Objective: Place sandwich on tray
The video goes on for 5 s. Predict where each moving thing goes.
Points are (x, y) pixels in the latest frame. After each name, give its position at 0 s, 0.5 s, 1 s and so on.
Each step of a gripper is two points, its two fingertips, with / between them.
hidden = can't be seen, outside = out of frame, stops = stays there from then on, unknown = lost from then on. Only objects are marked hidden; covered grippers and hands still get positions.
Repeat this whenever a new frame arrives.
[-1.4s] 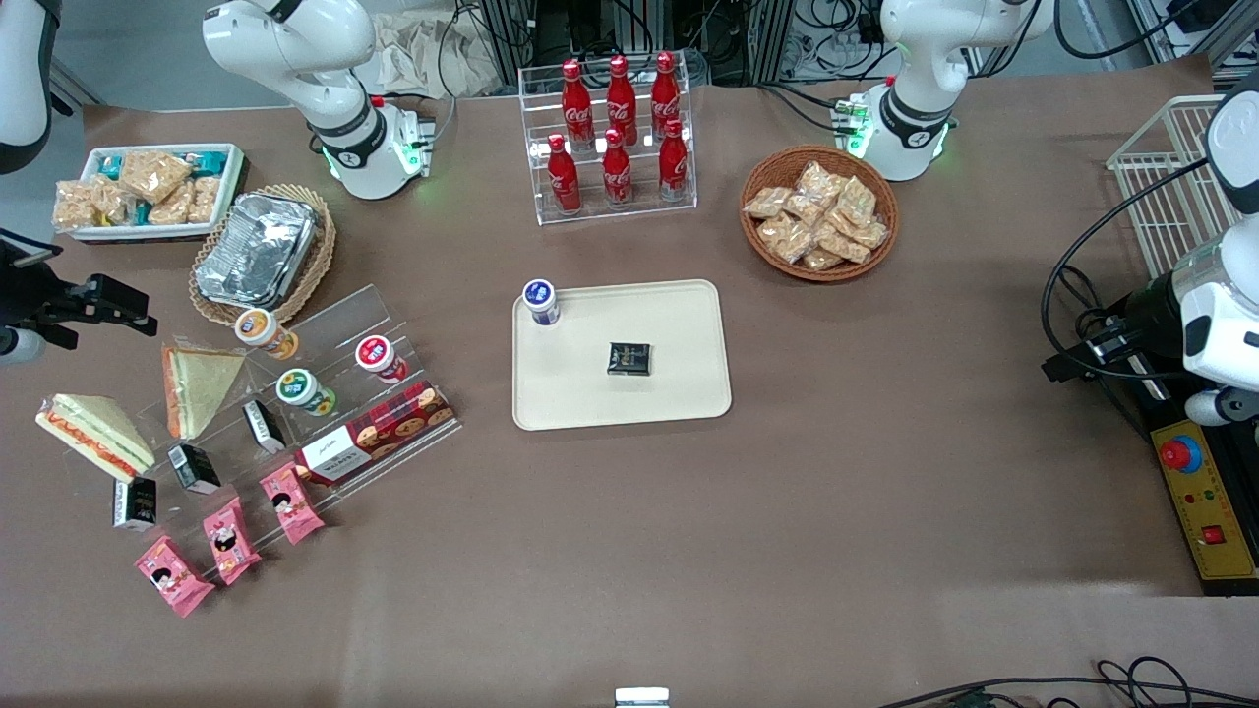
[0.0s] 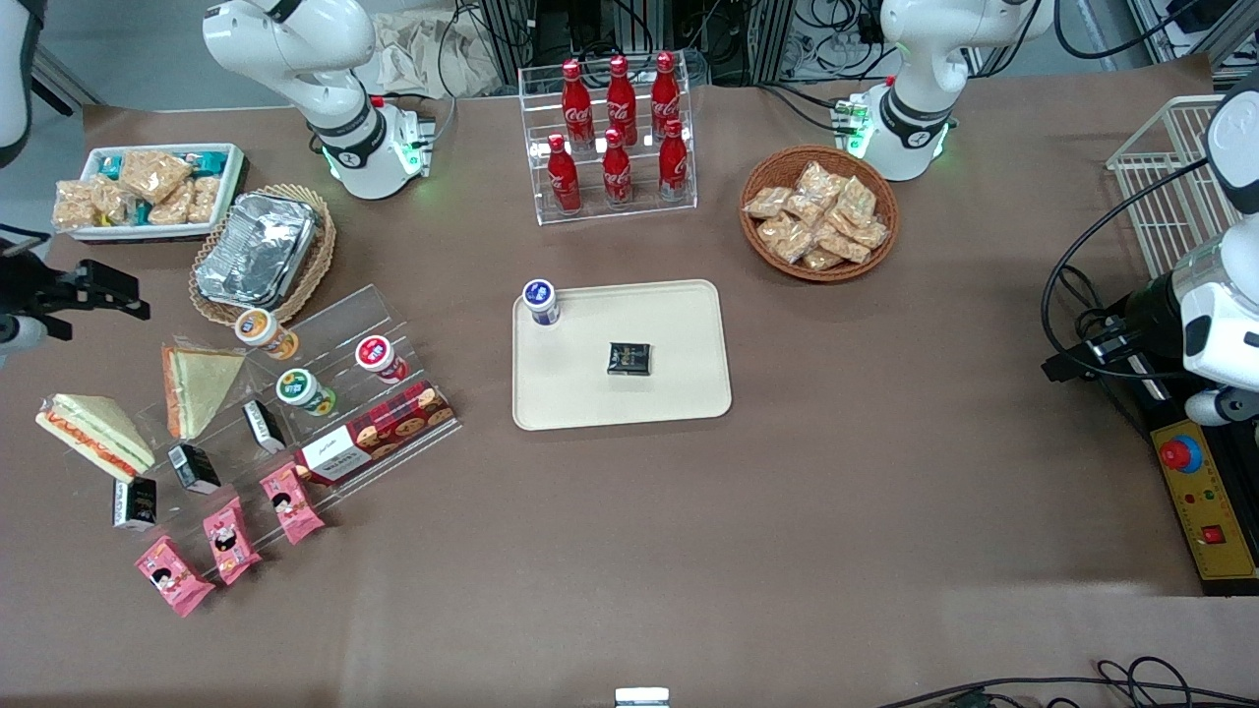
wrapped triangular sandwich: (96, 435) (96, 435) (96, 435) (96, 435) (96, 435) (96, 435) (98, 432) (116, 415) (303, 393) (500, 395) (573, 386)
gripper: (74, 332)/(145, 313) (20, 336)/(89, 308) (27, 386)/(93, 354) (36, 428)/(100, 392) (62, 446)/(118, 409) (90, 443)/(127, 416) (98, 440)/(119, 423) (105, 413)/(115, 399) (280, 401)/(284, 386) (479, 399)/(480, 385) (589, 394)/(588, 383)

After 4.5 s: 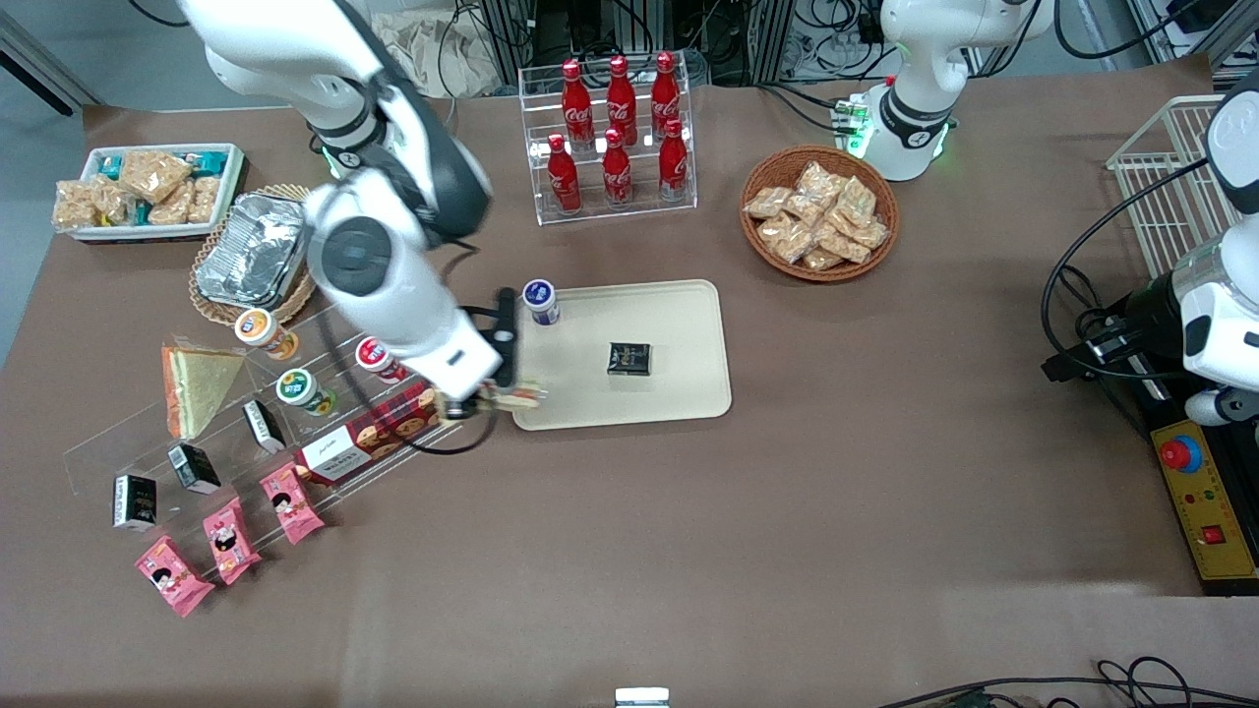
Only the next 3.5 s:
wrapped triangular sandwich: (500, 395) (573, 386) (604, 387) stops
gripper: (479, 399)/(480, 385) (589, 394)/(588, 383) (600, 387)/(599, 376) (601, 404)/(603, 384) (557, 428)/(567, 378) (437, 427)/(472, 374) (205, 431)/(275, 396) (77, 390)/(149, 370)

